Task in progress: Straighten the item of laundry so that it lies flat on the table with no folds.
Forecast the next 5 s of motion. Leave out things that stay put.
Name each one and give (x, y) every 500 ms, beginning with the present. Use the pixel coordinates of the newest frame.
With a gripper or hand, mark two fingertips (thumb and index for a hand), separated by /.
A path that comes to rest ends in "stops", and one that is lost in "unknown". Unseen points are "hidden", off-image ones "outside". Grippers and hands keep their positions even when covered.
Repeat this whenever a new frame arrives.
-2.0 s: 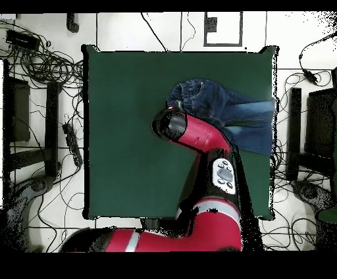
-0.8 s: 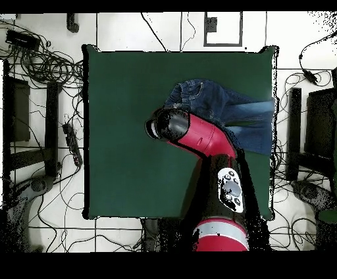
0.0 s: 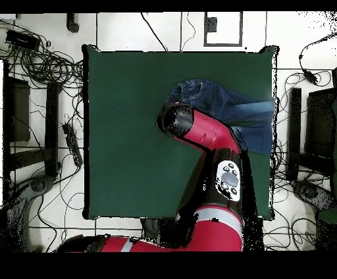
gripper: (179, 112)/(183, 121) (182, 112)/(186, 122) (180, 115)/(184, 124) (179, 115)/(183, 124) (180, 121)/(180, 121) (180, 121)/(180, 121) (179, 121)/(179, 121) (179, 121)/(179, 121) (177, 119)/(177, 119) (167, 119)/(167, 119) (162, 116)/(162, 116)

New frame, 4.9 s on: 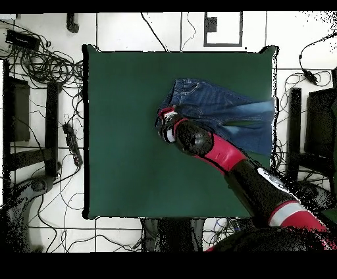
blue jeans: (220, 116) (218, 115) (217, 115) (216, 115) (216, 115) (212, 116) (208, 117) (200, 117) (190, 117) (183, 117) (182, 117)
black wheeled office chair: (74, 13) (74, 13) (74, 13) (82, 14) (87, 18) (88, 20) (88, 21) (88, 18) (87, 15) (85, 14) (84, 14)
human hand: outside outside outside outside outside outside (4, 52)/(5, 56) (8, 53)/(8, 59) (13, 54)/(11, 62) (56, 28)/(51, 35) outside
gripper: (162, 116)/(162, 116) (159, 115)/(159, 116) (156, 112)/(156, 112) (155, 111)/(155, 112) (153, 109)/(153, 109) (146, 108)/(146, 108) (135, 113)/(135, 113) (129, 112)/(129, 113) (111, 117)/(111, 117) (101, 119)/(101, 119) (106, 121)/(106, 121)

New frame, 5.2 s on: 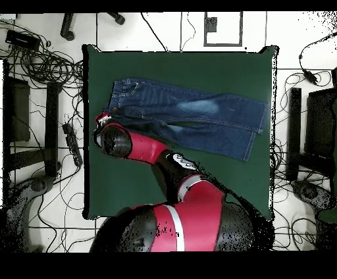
gripper: (106, 120)/(106, 120) (105, 115)/(110, 123) (108, 116)/(113, 124) (120, 106)/(124, 116) (123, 101)/(128, 112) (145, 128)/(151, 138) (173, 140)/(177, 151) (205, 129)/(208, 139) (229, 116)/(232, 127) (234, 115)/(238, 125) (236, 122)/(241, 131)

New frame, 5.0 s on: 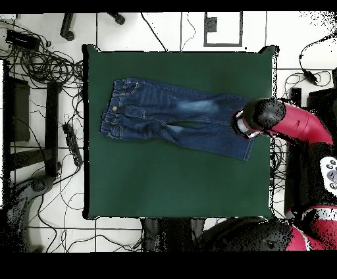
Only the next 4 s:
gripper: (236, 122)/(241, 131) (242, 133)/(247, 142) (247, 138)/(252, 147) (248, 142)/(252, 151) (246, 139)/(249, 148) (246, 138)/(249, 147) (245, 138)/(248, 147) (245, 140)/(245, 140) (245, 140)/(245, 140)

